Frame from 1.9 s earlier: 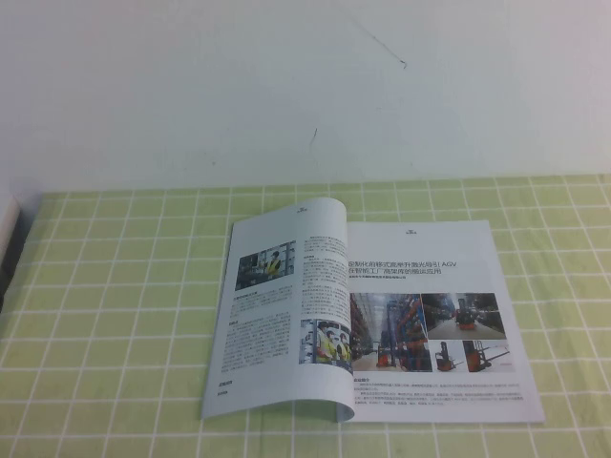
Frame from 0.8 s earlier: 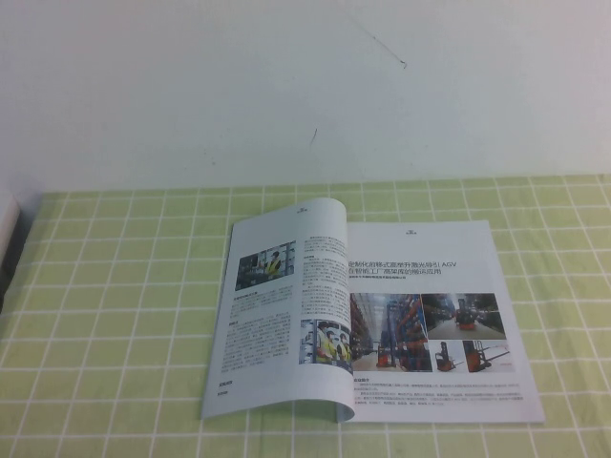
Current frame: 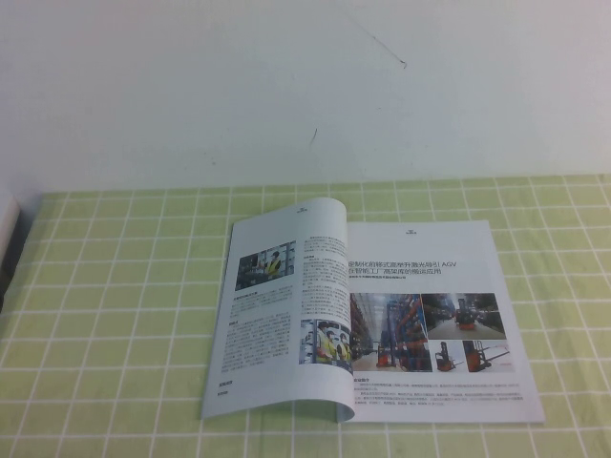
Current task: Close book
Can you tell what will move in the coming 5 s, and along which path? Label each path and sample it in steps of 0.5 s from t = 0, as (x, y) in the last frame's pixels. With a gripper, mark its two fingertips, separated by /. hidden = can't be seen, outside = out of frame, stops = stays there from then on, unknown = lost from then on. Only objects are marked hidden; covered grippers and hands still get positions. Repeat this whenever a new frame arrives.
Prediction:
magazine: (367, 319) (367, 319) (367, 319) (367, 319) (367, 319) (367, 319) (367, 319) (364, 317) (364, 317) (392, 314) (421, 314)
left gripper: outside outside outside outside outside outside (173, 293)/(173, 308) (203, 288)/(203, 302) (232, 320)/(230, 332) (344, 309)/(341, 323) (431, 278)/(426, 294)
right gripper: outside outside outside outside outside outside (539, 328)/(545, 344) (503, 367)/(511, 382) (501, 373)/(509, 388) (499, 372)/(506, 387) (508, 371)/(516, 386)

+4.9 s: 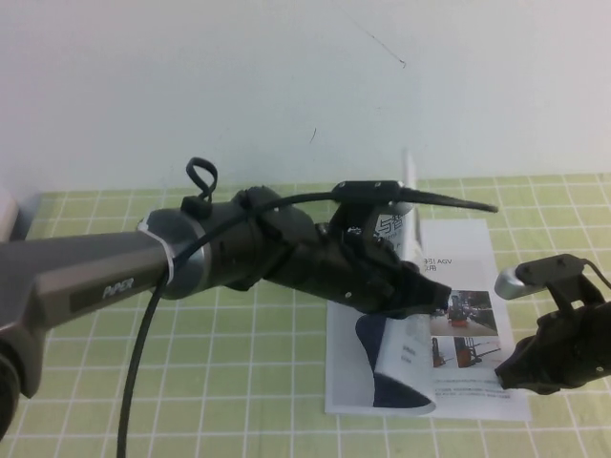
left gripper: (450, 291)/(446, 307) (356, 227)/(348, 241) (156, 161)/(166, 171) (115, 234)/(128, 242) (116, 242)/(130, 251) (118, 251)/(132, 260) outside outside outside outside outside
right gripper: (496, 371)/(503, 385) (554, 372)/(565, 387) outside outside outside outside outside outside outside outside outside

